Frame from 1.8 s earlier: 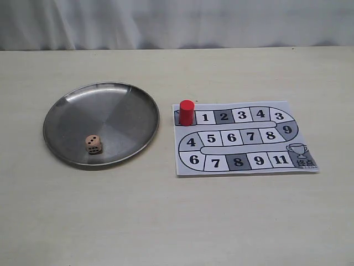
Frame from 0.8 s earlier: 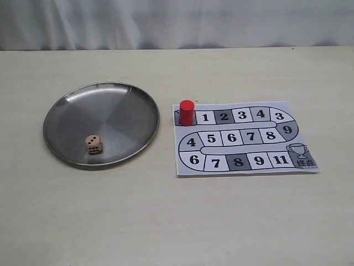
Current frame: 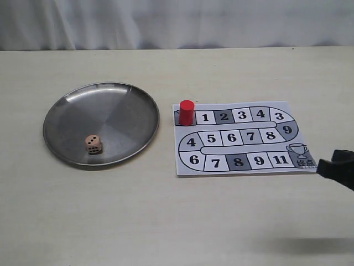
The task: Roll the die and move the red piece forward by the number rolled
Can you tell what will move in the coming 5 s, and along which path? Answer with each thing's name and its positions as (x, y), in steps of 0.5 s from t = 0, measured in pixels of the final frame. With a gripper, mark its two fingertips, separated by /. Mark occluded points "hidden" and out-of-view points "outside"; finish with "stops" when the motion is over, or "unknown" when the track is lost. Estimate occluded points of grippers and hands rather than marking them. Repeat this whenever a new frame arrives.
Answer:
wooden die: (93, 144) (93, 144) (93, 144) hidden hidden hidden hidden (240, 160) (240, 160) hidden hidden
robot's right gripper: (339, 156)/(342, 157) (224, 140)/(233, 138) (114, 146)/(144, 130) (75, 150)/(107, 132) (79, 154)/(95, 145) (110, 100)/(126, 93) (206, 108)/(221, 104) (203, 119)/(235, 110) (226, 99)/(234, 96) (259, 170)/(261, 169) (254, 174)/(256, 173)

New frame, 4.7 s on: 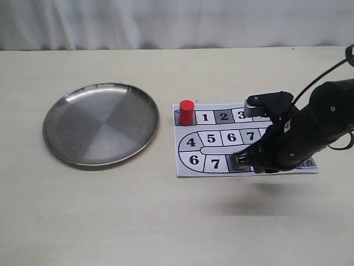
red cylindrical game piece: (186, 113) (186, 113) (186, 113) (186, 113) (186, 113) (186, 113) (187, 113) (187, 113) (188, 106) (196, 99) (206, 103)
robot's right gripper: (256, 168)/(258, 167) (254, 174)/(256, 173) (251, 174)/(253, 174) (245, 181)/(259, 178) (219, 126)/(250, 122) (185, 112)/(211, 106) (172, 108)/(196, 98) (179, 114)/(192, 108) (178, 114)/(192, 108) (191, 73)/(206, 68) (197, 109)/(211, 104)

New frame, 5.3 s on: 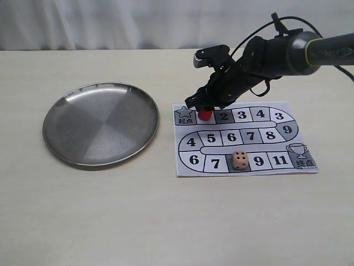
red cylindrical game piece: (206, 108) (206, 108) (214, 100) (225, 96) (226, 109) (228, 98) (233, 99) (240, 105) (248, 91) (258, 101) (260, 106)
robot's right gripper: (197, 109)/(211, 104) (197, 109)/(211, 104) (203, 80)/(217, 76) (216, 111)/(230, 108) (216, 110)/(230, 106) (216, 109)/(230, 106) (235, 72)/(250, 70) (234, 109)/(249, 106) (235, 105)/(249, 102) (250, 107)/(265, 104) (250, 107)/(265, 104)

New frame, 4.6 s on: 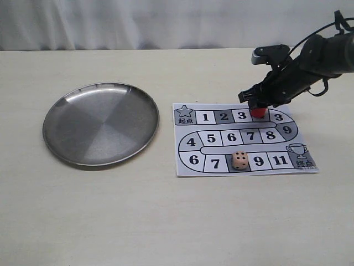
robot's right gripper: (250, 107)/(265, 104) (250, 107)/(265, 104) (254, 108)/(269, 106) (249, 104)/(275, 100) (280, 48)/(282, 48) (318, 63)/(321, 63) outside outside outside stops

